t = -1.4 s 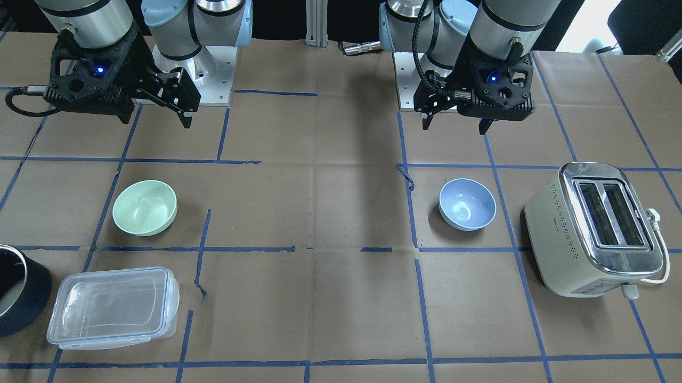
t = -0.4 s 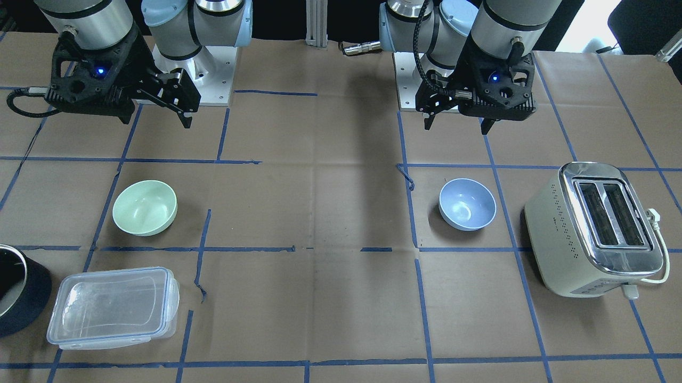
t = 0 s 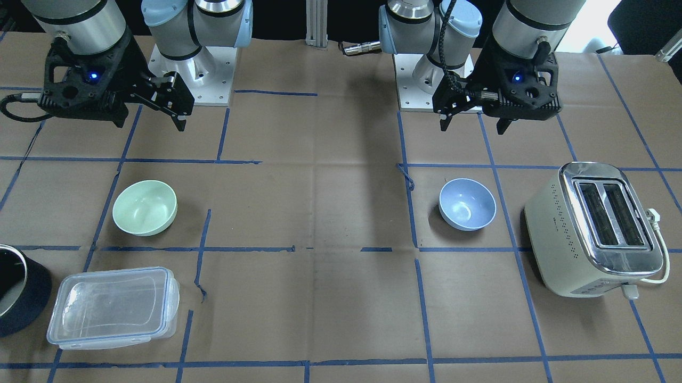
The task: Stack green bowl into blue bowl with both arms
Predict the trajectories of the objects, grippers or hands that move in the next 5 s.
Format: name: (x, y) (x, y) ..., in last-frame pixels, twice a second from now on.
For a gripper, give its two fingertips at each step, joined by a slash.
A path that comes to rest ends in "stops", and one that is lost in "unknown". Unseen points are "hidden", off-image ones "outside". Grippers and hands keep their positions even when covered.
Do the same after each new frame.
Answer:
green bowl: (145, 207) (145, 207) (145, 207) (145, 207) (145, 207) (145, 207) (145, 207) (136, 203) (121, 196) (110, 189) (129, 177)
blue bowl: (468, 204) (468, 204) (468, 204) (467, 204) (465, 205) (463, 206) (426, 215) (382, 225) (344, 235) (311, 244) (311, 243)
robot's left gripper: (495, 131)/(444, 128) (498, 143)/(451, 137) (478, 182)/(440, 179) (462, 199)/(428, 197) (454, 202)/(428, 202) (440, 204)/(437, 204) (403, 209)/(400, 209) (327, 227)/(325, 226) (295, 235)/(293, 234) (294, 231)/(285, 228) (319, 225)/(281, 213)
robot's right gripper: (179, 127)/(123, 123) (108, 133)/(52, 132) (66, 133)/(13, 135) (96, 166)/(50, 165) (123, 188)/(83, 185) (133, 200)/(95, 197) (130, 203)/(104, 201) (116, 203)/(114, 203) (99, 206)/(97, 206) (75, 185)/(72, 185) (88, 161)/(86, 161)

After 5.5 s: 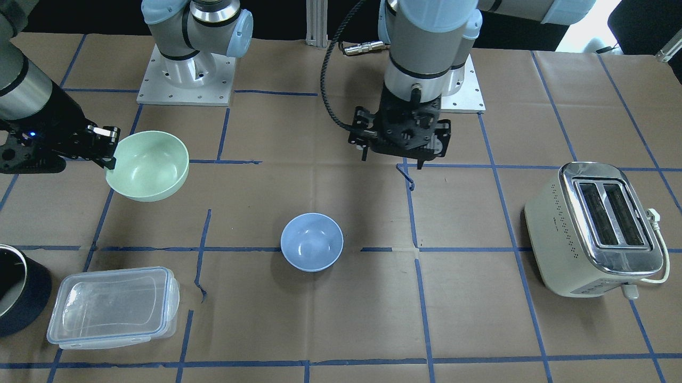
green bowl: (147, 166) (224, 183) (300, 201) (313, 225) (312, 231) (310, 233) stops
robot's left gripper: (415, 168)/(365, 160) (474, 136)/(423, 132) (483, 133)/(431, 129) stops
robot's right gripper: (115, 166)/(113, 166) (194, 185)/(192, 185) (274, 196)/(272, 196) (284, 220)/(282, 220) (281, 228)/(280, 228) (281, 226)/(279, 226) (290, 228)/(269, 226) (293, 219)/(248, 215) (234, 164)/(181, 163) (189, 135)/(133, 131) (195, 134)/(141, 129)

